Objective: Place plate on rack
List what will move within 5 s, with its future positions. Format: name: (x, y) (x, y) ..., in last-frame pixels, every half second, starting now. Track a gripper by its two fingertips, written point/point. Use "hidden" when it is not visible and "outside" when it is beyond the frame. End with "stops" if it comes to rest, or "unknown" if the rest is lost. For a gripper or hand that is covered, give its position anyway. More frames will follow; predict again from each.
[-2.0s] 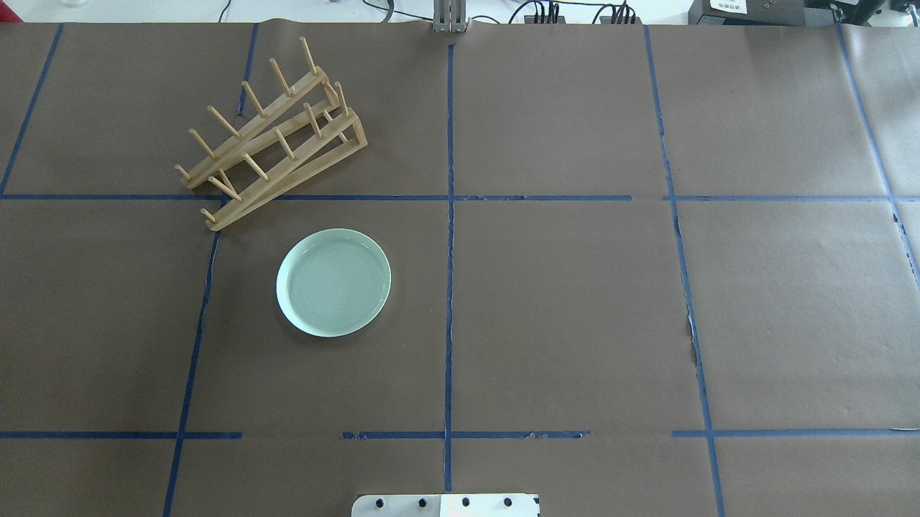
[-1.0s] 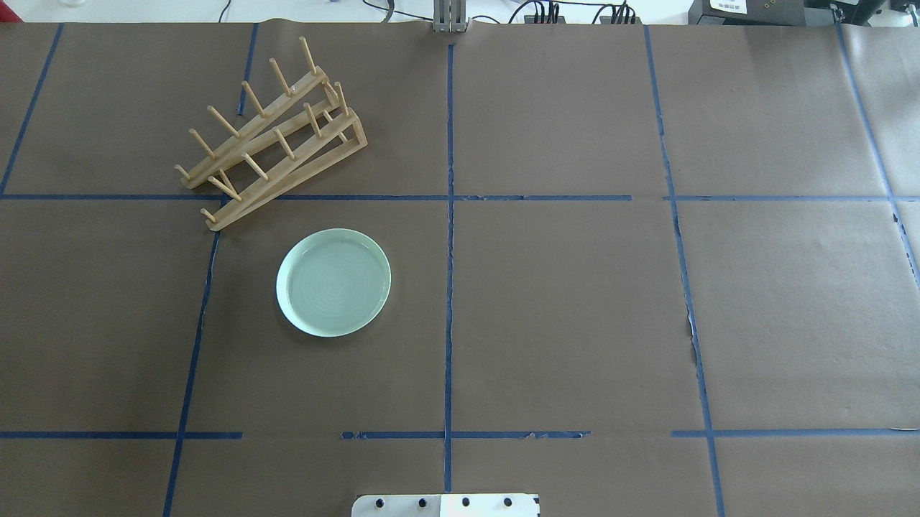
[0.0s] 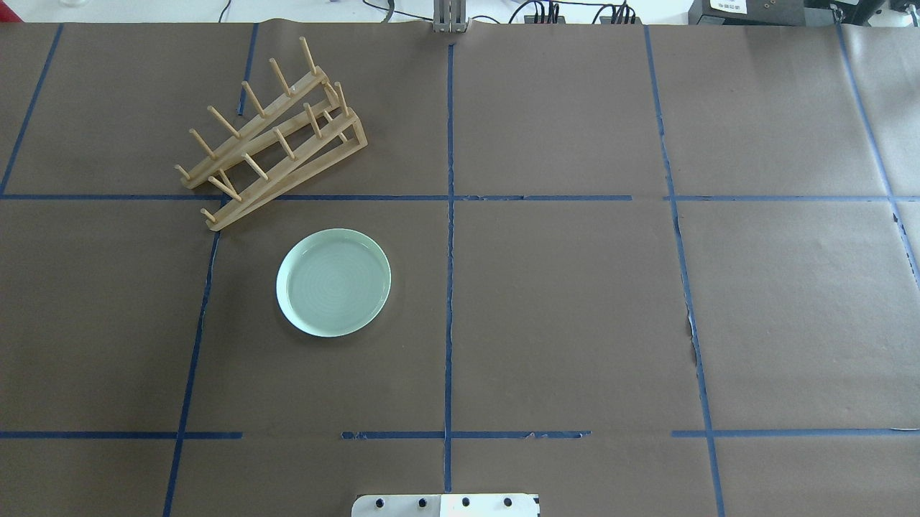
pale green plate: (333, 283) (333, 283) (333, 283) (333, 283) (333, 283) (333, 283) (333, 283) (333, 283) (333, 282) (338, 245) (351, 168)
robot's left gripper: outside outside outside/(17, 174) (167, 199)/(222, 184) (294, 244)/(351, 235) (350, 263)/(402, 258) (361, 279)/(401, 277) (370, 280)/(393, 279) (374, 280)/(391, 279) (387, 246)/(390, 245) (387, 93)/(389, 92)

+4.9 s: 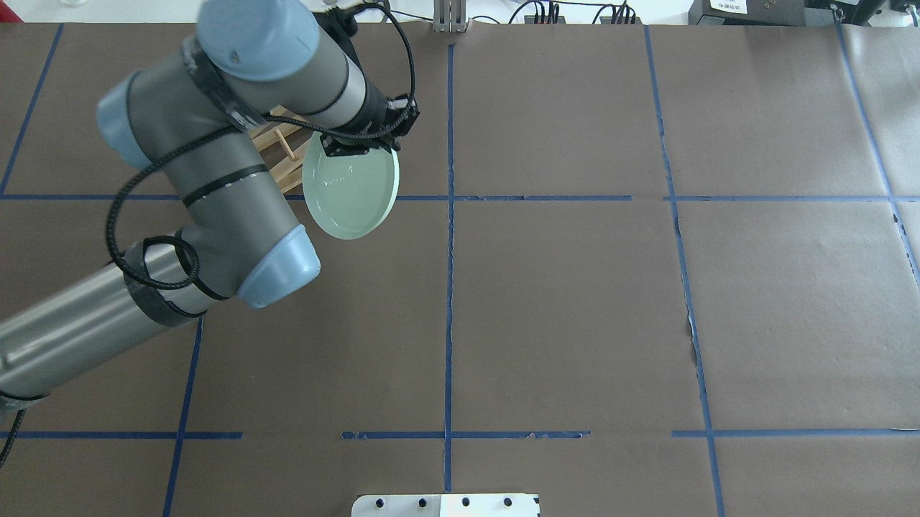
pale green plate: (351, 184) (343, 120) (280, 14) (283, 15) (287, 21) (295, 44) (303, 68) (306, 73) stops
robot's left gripper: (391, 139)/(393, 137) (339, 4)/(341, 2) outside outside outside (292, 7)/(293, 6) (299, 26)/(300, 24) (299, 31)/(300, 30) (293, 42)/(303, 20) (227, 40)/(262, 2) (58, 80)/(110, 70)

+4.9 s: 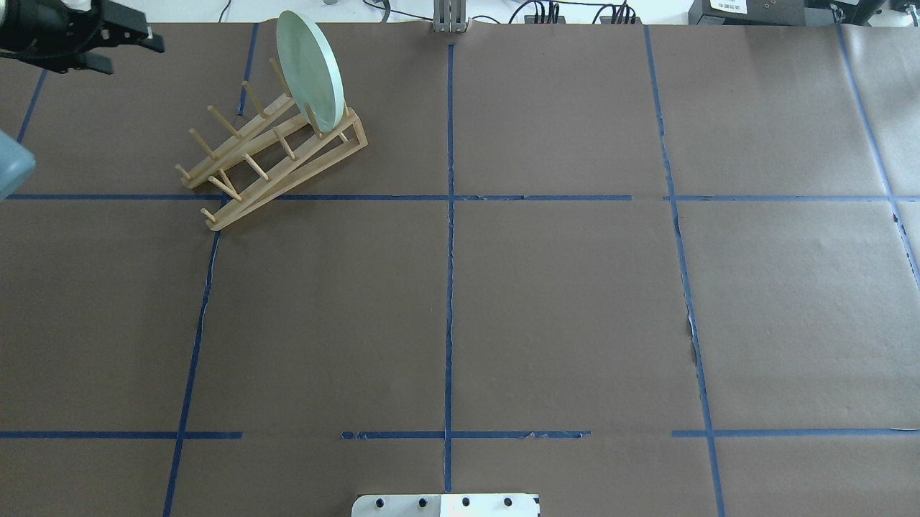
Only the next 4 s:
robot's left gripper: (114, 64)/(162, 45) outside outside outside outside outside outside outside outside

